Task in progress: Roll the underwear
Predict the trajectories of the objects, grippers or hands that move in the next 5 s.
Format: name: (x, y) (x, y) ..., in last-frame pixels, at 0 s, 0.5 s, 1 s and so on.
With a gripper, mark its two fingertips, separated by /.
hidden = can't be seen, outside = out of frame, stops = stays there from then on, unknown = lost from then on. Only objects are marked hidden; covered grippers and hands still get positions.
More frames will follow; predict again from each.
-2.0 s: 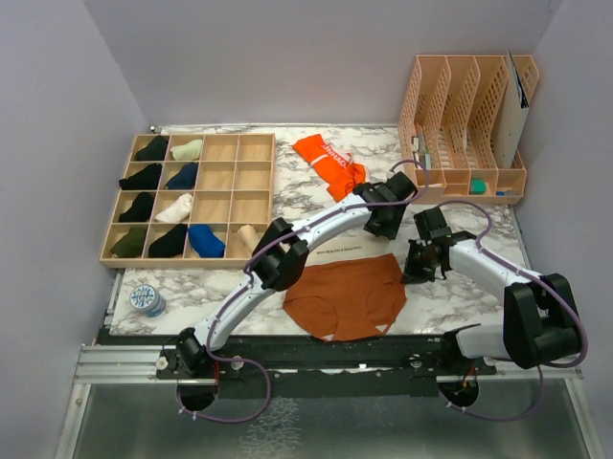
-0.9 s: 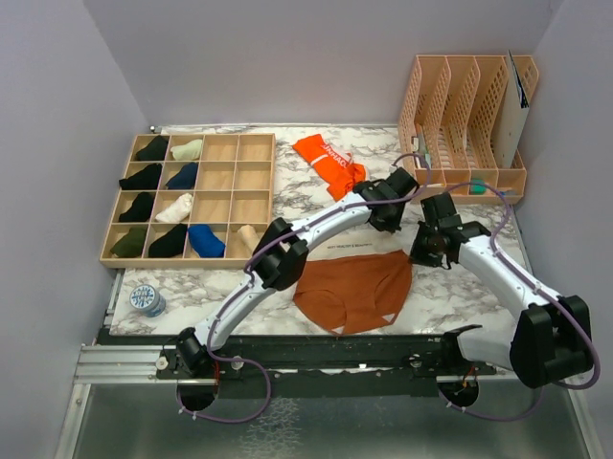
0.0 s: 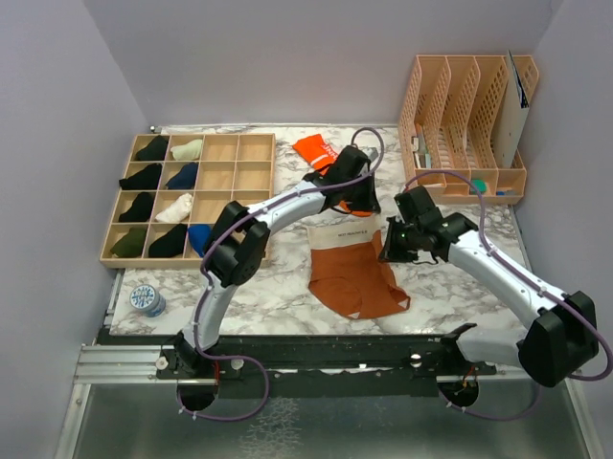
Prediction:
rust brown underwear with cream waistband: (351, 269) (346, 270) (341, 272) (341, 272) (340, 272) (340, 271) (340, 270) (340, 271) (346, 287) (347, 291) (345, 284)
robot's left gripper: (378, 209)/(378, 209) (347, 207)/(347, 207) (331, 209)/(331, 209) (323, 213)/(323, 213) (317, 215)/(317, 215) (301, 210)/(316, 209) (316, 234)/(329, 233) (322, 261)/(335, 261) (315, 255)/(329, 257) (308, 228)/(325, 230) (296, 267)/(313, 267)
robot's right gripper: (380, 259)/(380, 259) (347, 267)/(347, 267) (329, 269)/(330, 269) (322, 271)/(322, 271) (318, 274)/(318, 274) (311, 269)/(321, 270) (356, 281)/(359, 281) (362, 314)/(363, 314) (369, 332)/(371, 333) (346, 276)/(349, 276) (333, 250)/(336, 251)

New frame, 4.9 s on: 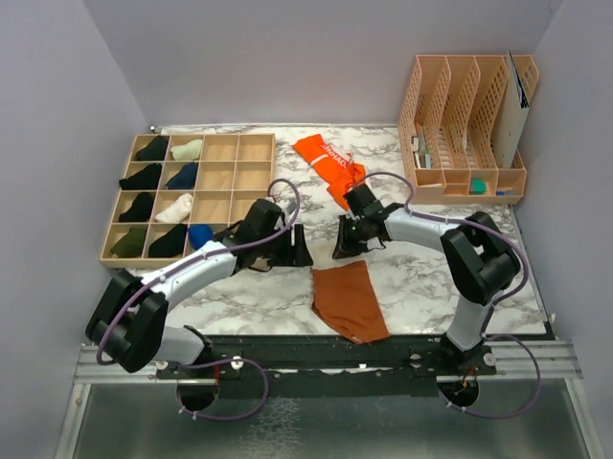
rust brown underwear with cream waistband: (347, 292) (342, 273) (341, 271) (343, 275) (345, 277) (345, 277) (346, 277) (346, 277) (346, 277) (344, 277) (342, 274)
robot's left gripper: (296, 262)/(313, 262) (296, 278)/(317, 276) (308, 276)/(318, 274) (313, 280)/(316, 280) (316, 279)/(317, 278) (314, 278)/(322, 276) (315, 280)/(318, 279) (316, 280)/(318, 280) (315, 281)/(317, 281) (314, 282)/(316, 282) (312, 276)/(314, 276)
robot's right gripper: (335, 256)/(337, 256) (329, 238)/(331, 238) (330, 238)/(332, 238) (336, 238)/(338, 238) (337, 236)/(346, 238) (324, 230)/(334, 233) (319, 235)/(330, 237) (316, 233)/(328, 234) (320, 236)/(328, 236) (320, 236)/(321, 236) (319, 236)/(319, 236)

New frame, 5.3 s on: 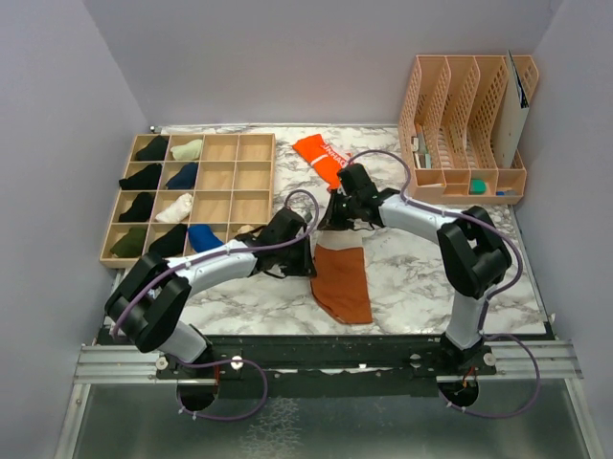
rust brown underwear with cream waistband: (341, 273) (346, 273) (350, 273) (354, 274) stops
robot's left gripper: (315, 274)/(316, 274) (329, 274)/(330, 274) (345, 275)/(346, 275) (359, 275)/(361, 275) (364, 279)/(366, 279) (366, 281)/(370, 282) (361, 281)/(378, 282) (338, 275)/(357, 275) (345, 291)/(359, 292) (342, 295)/(358, 298) (312, 264)/(340, 264)
robot's right gripper: (320, 228)/(321, 228) (336, 228)/(336, 228) (350, 227)/(351, 227) (359, 228)/(360, 228) (363, 230)/(363, 231) (363, 232)/(367, 234) (372, 222)/(381, 226) (364, 227)/(366, 228) (362, 235)/(363, 235) (361, 234)/(363, 234) (356, 240)/(361, 242)

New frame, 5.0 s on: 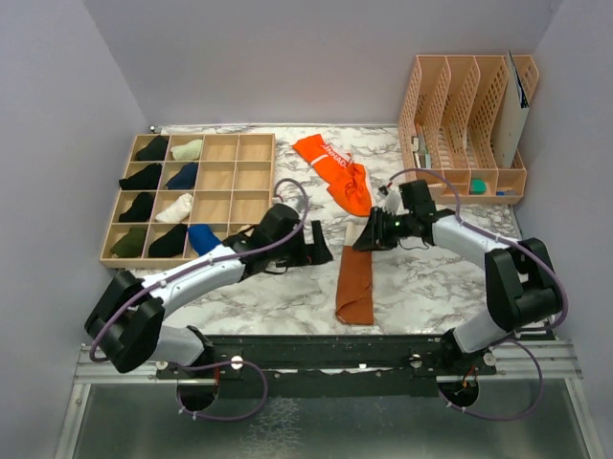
rust brown underwear with cream waistband: (355, 275) (356, 275) (356, 275) (355, 276) (352, 279) (350, 279) (343, 273) (338, 269) stops
robot's left gripper: (305, 261)/(333, 258) (283, 243)/(311, 238) (278, 242)/(307, 236) (274, 242)/(303, 236) (271, 240)/(301, 233) (255, 224)/(285, 214) (242, 224)/(271, 212) (312, 266)/(340, 268) (336, 288)/(362, 295) (340, 301)/(364, 308) (334, 309)/(359, 316)
robot's right gripper: (353, 248)/(358, 249) (337, 285)/(345, 286) (339, 291)/(346, 292) (346, 289)/(355, 289) (345, 310)/(353, 310) (309, 306)/(315, 305) (303, 262)/(312, 260) (343, 224)/(353, 223) (332, 217)/(342, 216) (330, 224)/(341, 224) (335, 225)/(347, 224)

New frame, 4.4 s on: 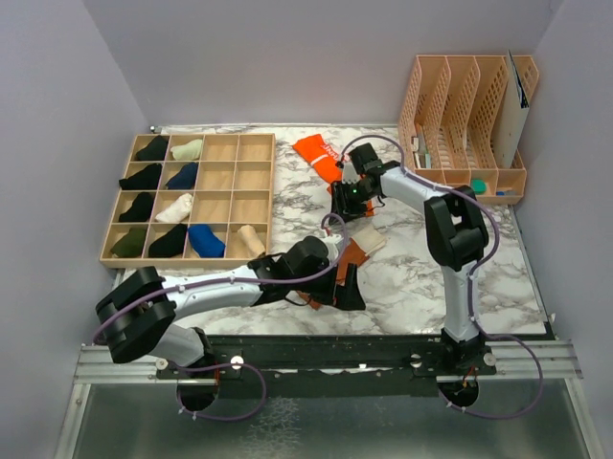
robot's left gripper: (341, 299)/(365, 307) (338, 307)/(363, 314) (331, 304)/(358, 308) (304, 280)/(332, 280) (313, 254)/(340, 255) (316, 235)/(342, 236) (322, 209)/(347, 211) (320, 232)/(343, 234) (321, 221)/(345, 222) (311, 219)/(336, 220) (297, 291)/(322, 290)
robot's right gripper: (330, 223)/(340, 223) (332, 224)/(344, 223) (352, 236)/(365, 235) (360, 252)/(373, 252) (361, 273)/(374, 275) (349, 284)/(360, 290) (345, 288)/(356, 294) (348, 289)/(361, 294) (348, 299)/(359, 304) (347, 302)/(355, 307) (348, 305)/(353, 308)

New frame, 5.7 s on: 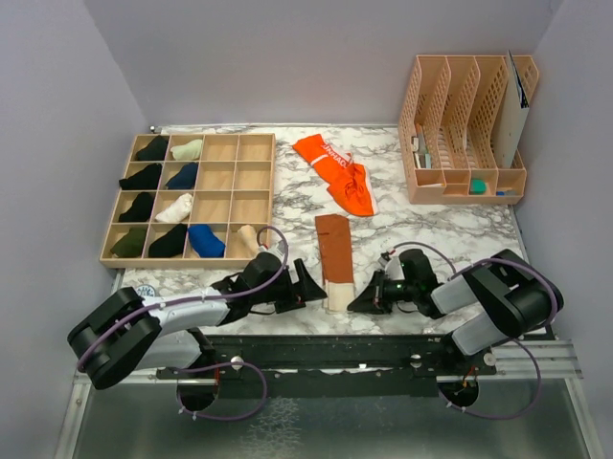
rust brown underwear with cream waistband: (336, 263) (336, 264) (337, 264) (336, 264) (334, 262) (333, 259) (330, 257) (326, 256) stops
robot's left gripper: (305, 303)/(326, 295) (311, 303)/(329, 292) (316, 308)/(331, 297) (315, 308)/(331, 298) (310, 308)/(326, 298) (311, 306)/(324, 297) (317, 299)/(320, 297) (301, 292)/(301, 292) (290, 287)/(290, 287) stops
robot's right gripper: (349, 308)/(349, 309) (350, 304)/(350, 304) (349, 295)/(359, 304) (345, 296)/(352, 302) (344, 300)/(344, 300) (337, 296)/(337, 296) (335, 298)/(335, 299) (336, 277)/(349, 279) (327, 284)/(332, 265) (320, 311)/(316, 297) (306, 308)/(303, 299)

